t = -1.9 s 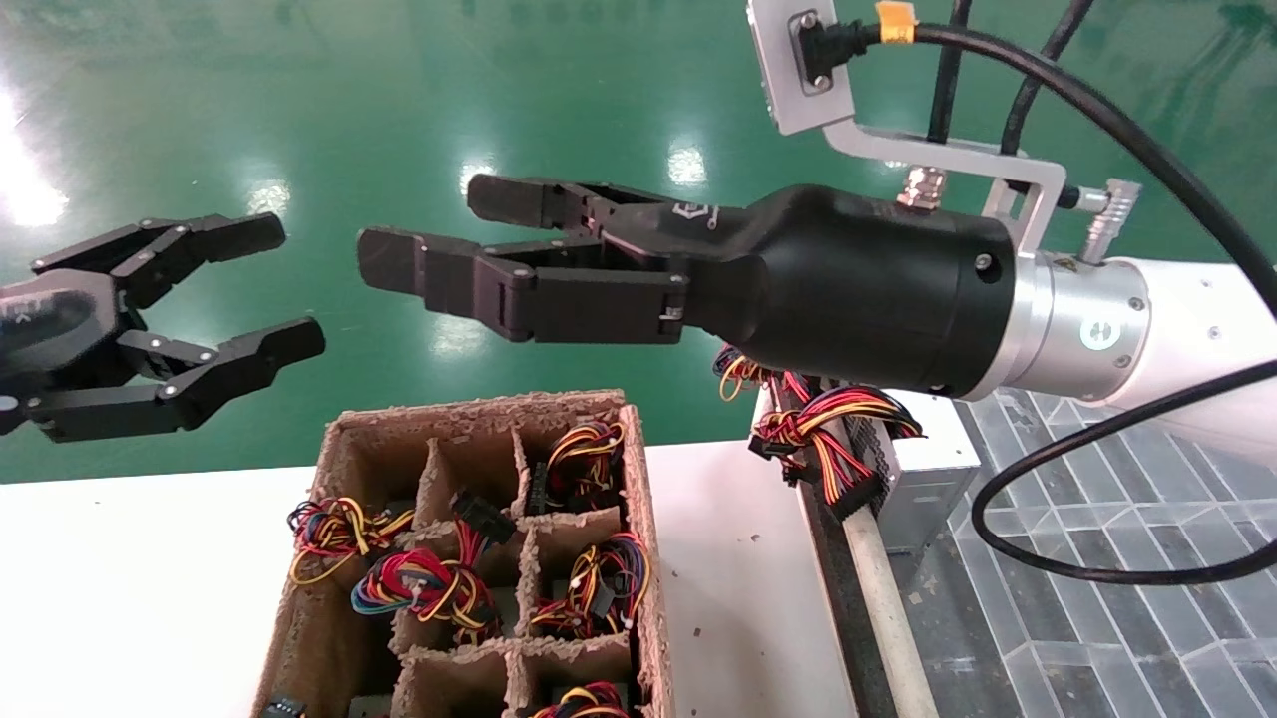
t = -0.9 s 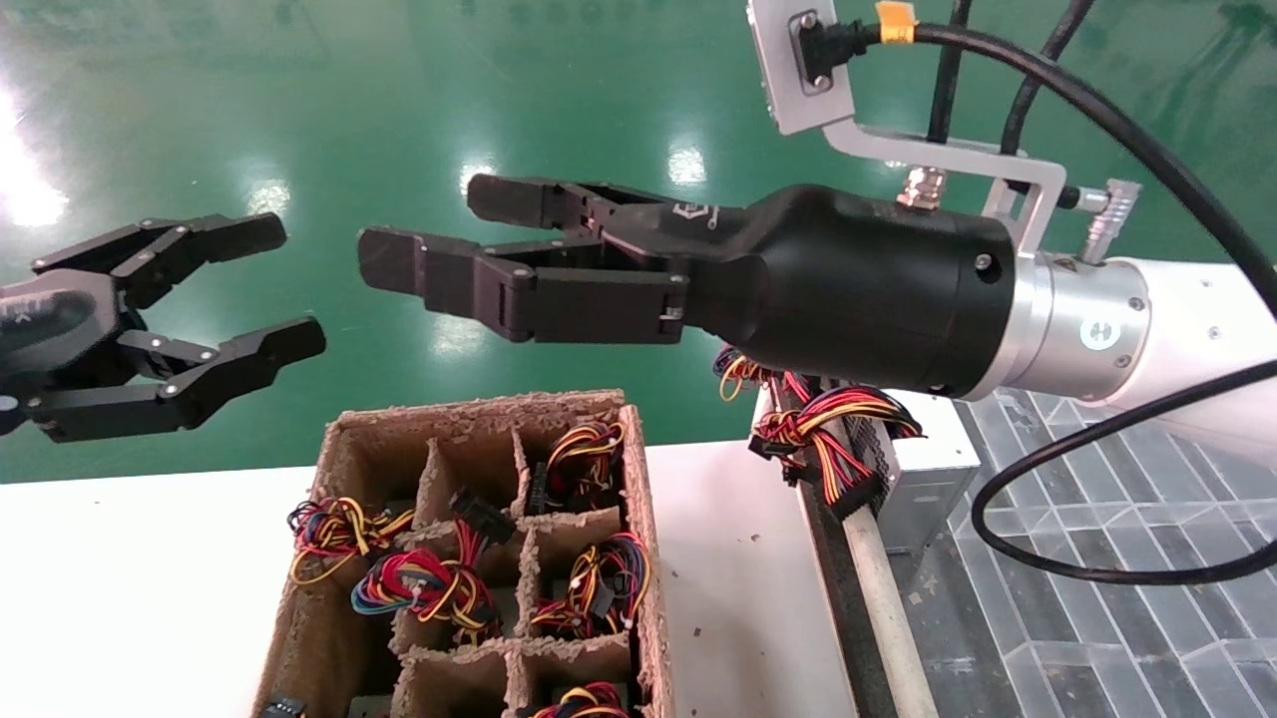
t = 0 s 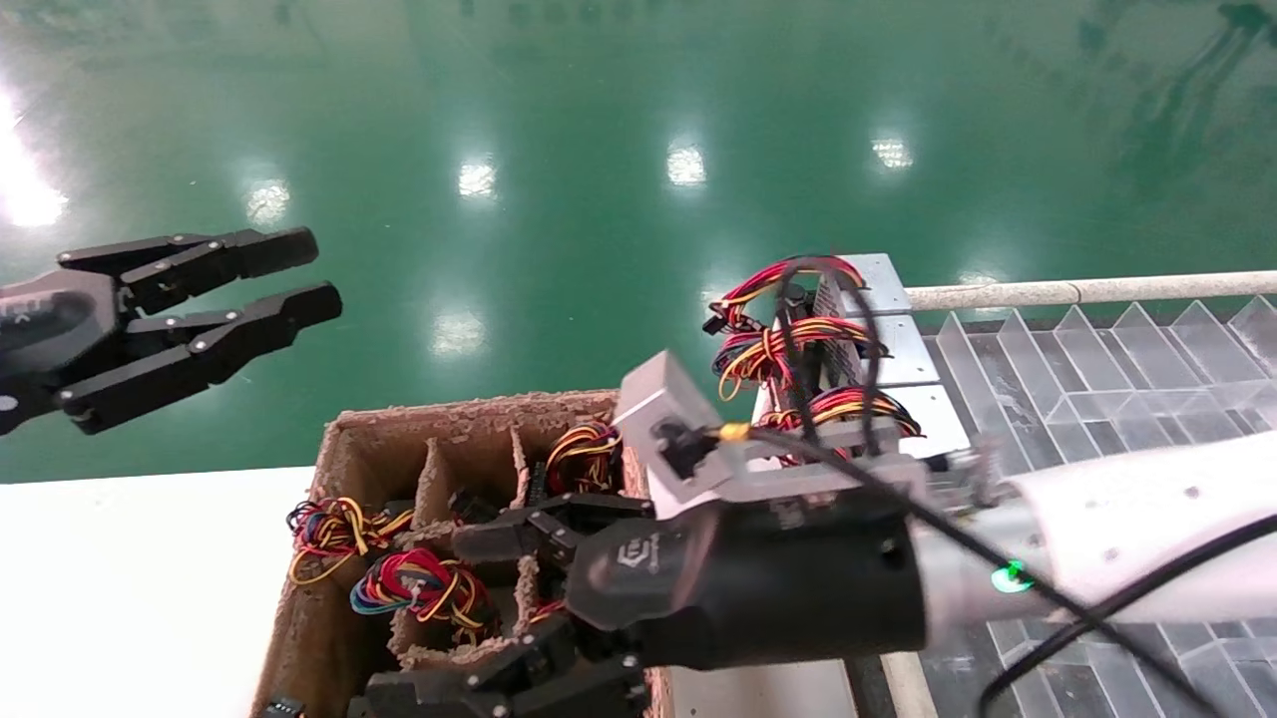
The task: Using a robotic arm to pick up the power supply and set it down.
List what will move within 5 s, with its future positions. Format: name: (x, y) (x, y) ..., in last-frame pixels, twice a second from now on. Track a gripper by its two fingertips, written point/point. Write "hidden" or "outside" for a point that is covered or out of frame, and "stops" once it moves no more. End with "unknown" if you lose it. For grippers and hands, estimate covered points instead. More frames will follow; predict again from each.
grey power supply with coloured cables: (453, 594) (453, 594) (453, 594) (453, 594) (451, 594) (455, 570) (477, 507) (547, 359) (765, 401) (905, 489) (1025, 588)
robot's left gripper: (230, 284)/(203, 221) (232, 261)/(222, 239) stops
robot's right gripper: (379, 648)/(448, 533) (375, 663)/(432, 554) (380, 651)/(418, 565) (403, 636)/(421, 591) (403, 593)/(408, 582) (400, 515)/(403, 510) (431, 363)/(434, 359) (538, 147)/(540, 145) (821, 178)/(820, 176) (1044, 356)/(1043, 355) (1186, 463)/(1185, 461)

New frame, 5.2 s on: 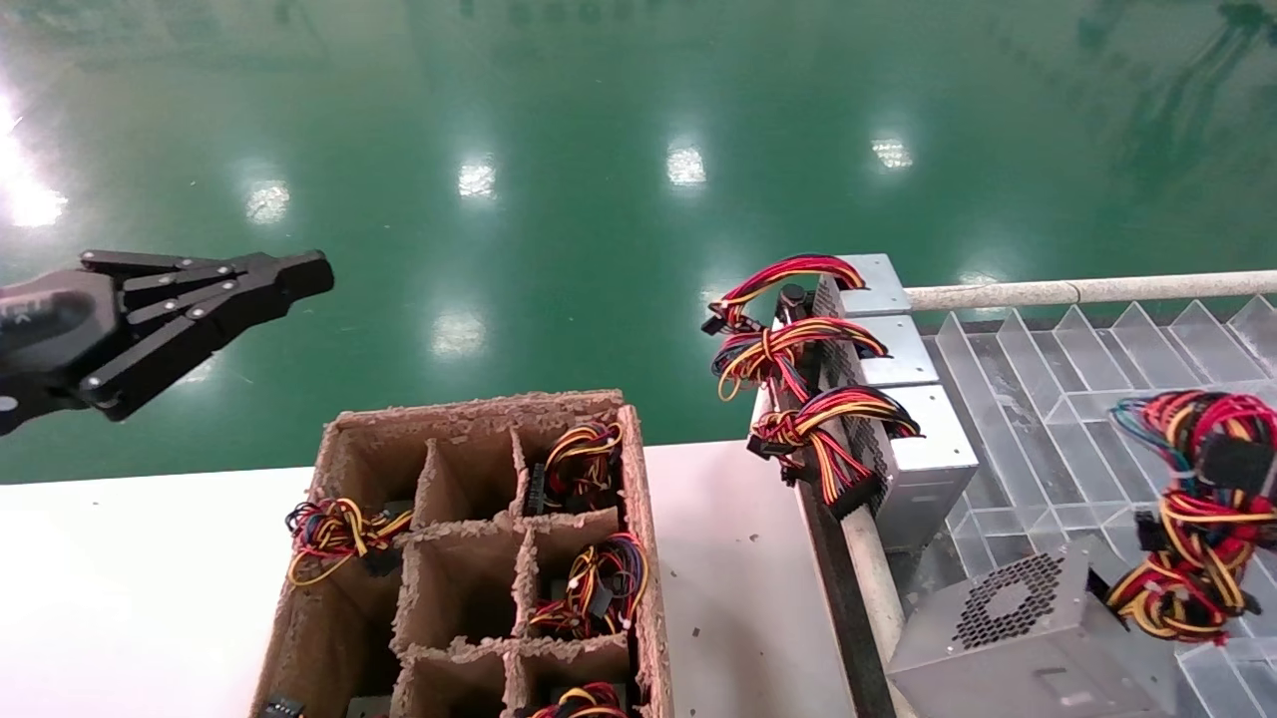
grey power supply with coloured cables: (1073, 628) (1098, 634) (1051, 600) (976, 531) (952, 531) stops
robot's right gripper: (1229, 484)/(1228, 482) (1271, 500)/(1270, 498) (1158, 465)/(1158, 464) (996, 411)/(997, 409) (945, 430)/(946, 428) (958, 448)/(961, 442) (994, 456)/(1003, 432) (984, 418)/(1000, 372) (927, 453)/(942, 380) (858, 506)/(871, 406) (798, 567)/(810, 436)

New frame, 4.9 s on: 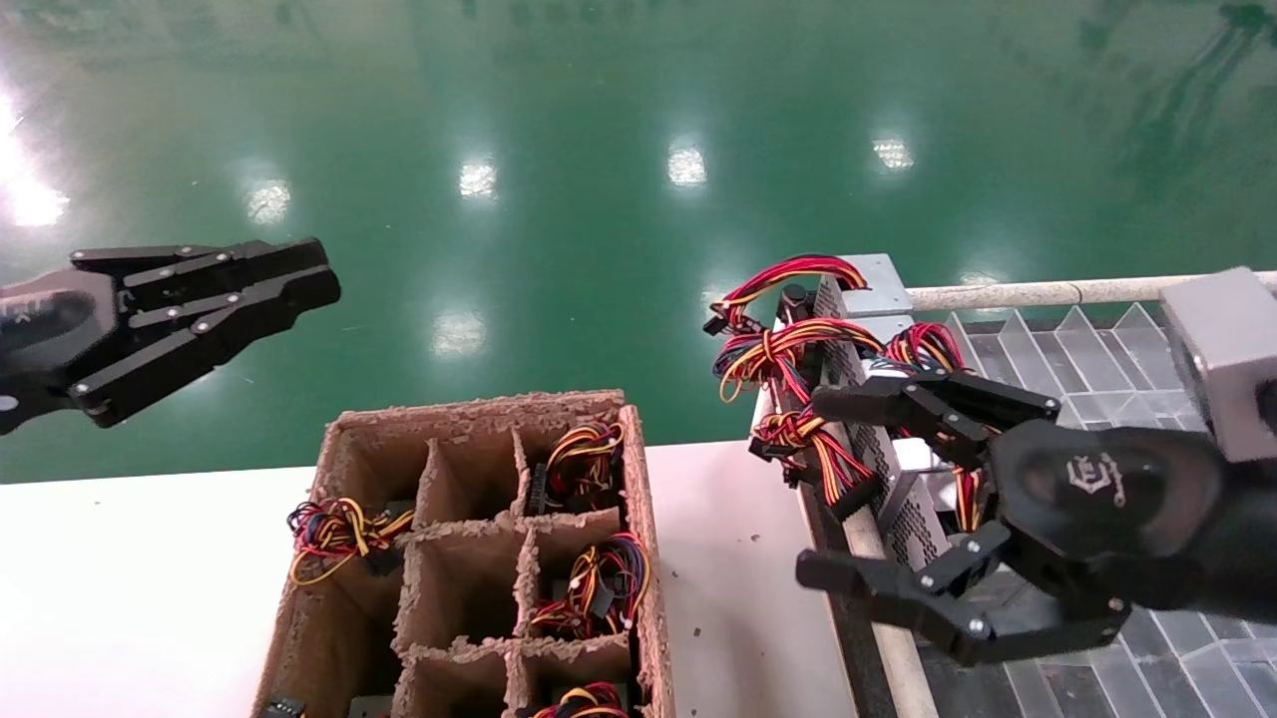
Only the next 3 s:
robot's left gripper: (231, 258)/(224, 241) (232, 279)/(208, 225) (222, 304)/(183, 211) (216, 313)/(172, 207) stops
robot's right gripper: (809, 555)/(821, 430) (755, 623)/(768, 463) (733, 655)/(746, 480) stops

